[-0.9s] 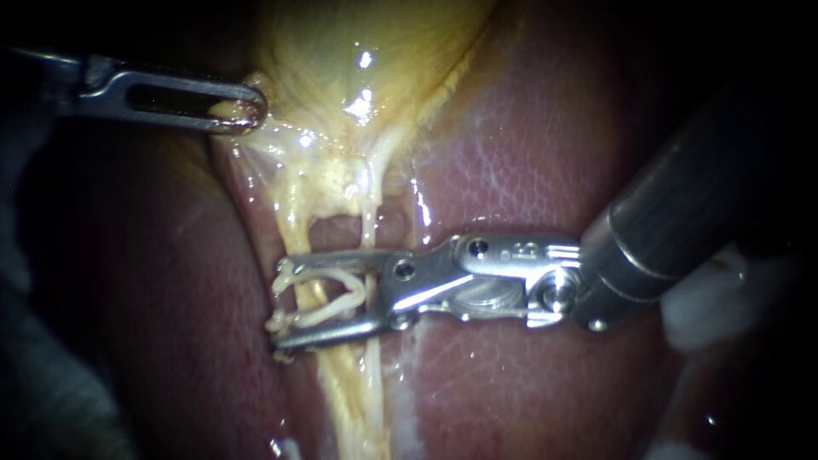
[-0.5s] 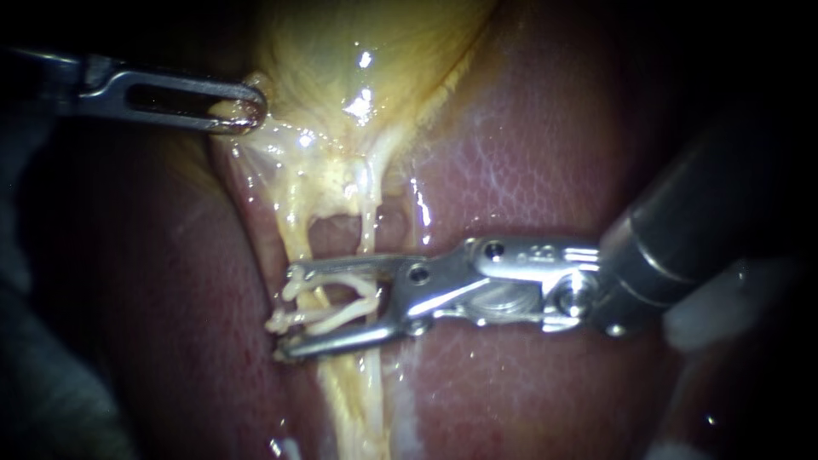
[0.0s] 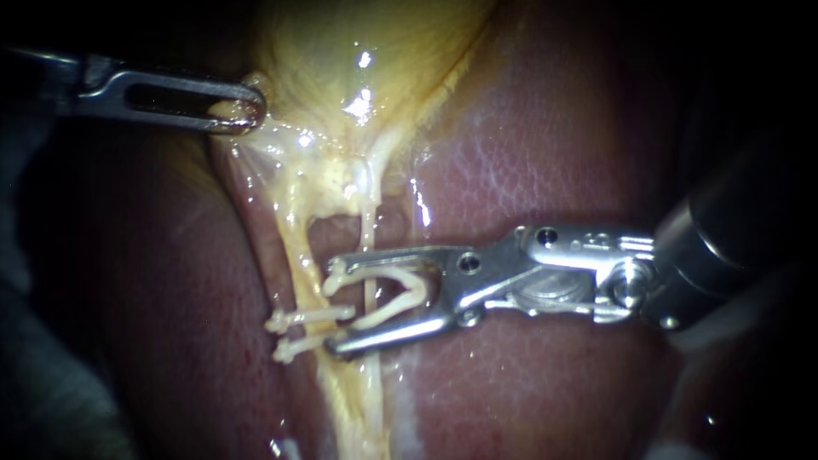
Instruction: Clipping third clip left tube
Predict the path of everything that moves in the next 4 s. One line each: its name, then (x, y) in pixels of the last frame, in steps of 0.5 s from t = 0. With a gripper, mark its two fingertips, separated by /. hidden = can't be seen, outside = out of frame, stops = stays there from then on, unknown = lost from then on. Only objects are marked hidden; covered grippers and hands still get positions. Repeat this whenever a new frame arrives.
white surgical clip: (380, 291) (400, 285) (404, 280) (389, 276) (368, 275) (344, 275) (309, 273) (286, 266) (276, 261)
right gripper: (330, 264)/(327, 348) (350, 258)/(351, 339) (355, 253)/(358, 329) (345, 253)/(348, 320) (324, 257)/(330, 315) (296, 263)/(307, 317) (258, 258)/(271, 310) (236, 246)/(247, 296) (226, 251)/(231, 280)

